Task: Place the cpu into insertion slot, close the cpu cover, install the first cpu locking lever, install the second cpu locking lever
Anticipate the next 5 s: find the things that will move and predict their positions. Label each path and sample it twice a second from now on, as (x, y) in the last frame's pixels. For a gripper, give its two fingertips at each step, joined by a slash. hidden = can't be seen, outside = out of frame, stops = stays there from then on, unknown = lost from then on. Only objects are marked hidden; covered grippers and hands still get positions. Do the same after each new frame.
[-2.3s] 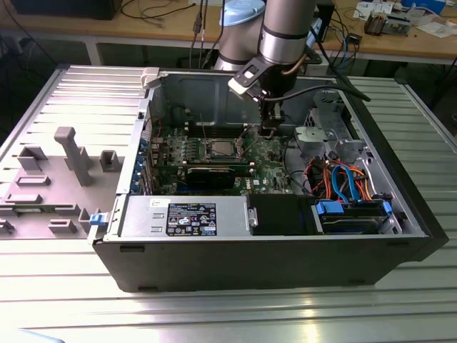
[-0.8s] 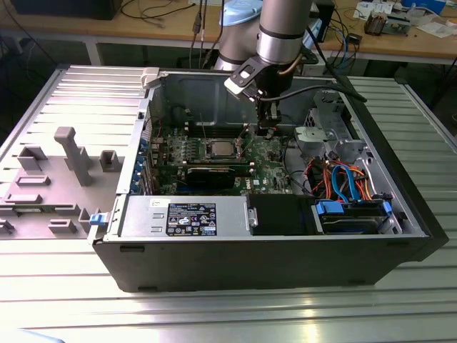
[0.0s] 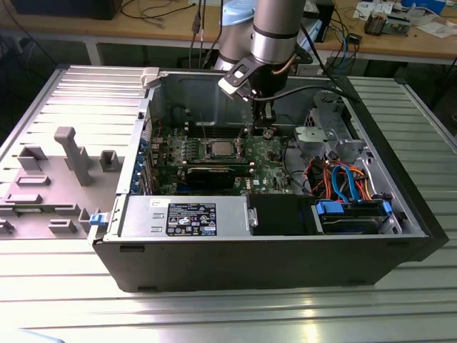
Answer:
metal CPU cover: (240, 138) (239, 138) (236, 139) (233, 141) (229, 144) (226, 146) (223, 148) stops
thin metal locking lever: (244, 144) (242, 144) (239, 145) (235, 147) (231, 149) (227, 152) (224, 154) stops
gripper: (256, 134)/(256, 134) (253, 134)/(253, 134) (251, 134)/(251, 134) (249, 134)/(249, 134) (245, 134)/(245, 134) (238, 136)/(238, 136) (232, 138)/(232, 138) (222, 141)/(222, 140) (218, 144)/(218, 144) (217, 147)/(217, 147) (216, 150)/(216, 149)

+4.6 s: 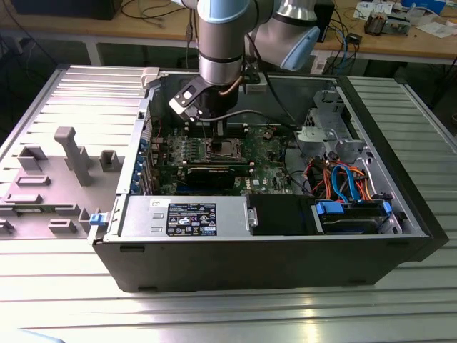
gripper: (217, 148)/(217, 147) (216, 150)/(216, 150) (217, 149)/(216, 149) (220, 147)/(220, 147) (221, 142)/(221, 142) (221, 139)/(221, 139) (221, 136)/(221, 136) stops

